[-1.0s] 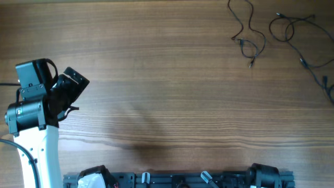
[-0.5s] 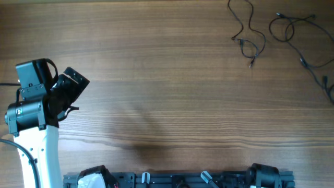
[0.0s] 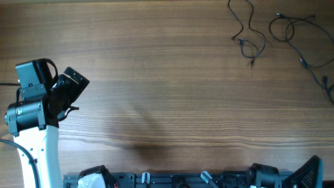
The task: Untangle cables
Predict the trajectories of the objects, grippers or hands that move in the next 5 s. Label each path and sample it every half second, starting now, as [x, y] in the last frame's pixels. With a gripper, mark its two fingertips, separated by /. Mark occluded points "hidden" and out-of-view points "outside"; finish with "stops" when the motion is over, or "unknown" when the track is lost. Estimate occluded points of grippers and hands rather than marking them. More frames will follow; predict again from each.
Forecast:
robot's left gripper: [63, 102]/[82, 78] [63, 102]/[82, 78] [63, 102]/[82, 78] [63, 102]/[82, 78] [69, 109]/[93, 91] [71, 136]/[98, 128] [88, 103]/[113, 99] [91, 100]/[117, 99] stops
robot's right gripper: [320, 154]/outside [269, 89]/[290, 94] [257, 92]/[276, 99] stops

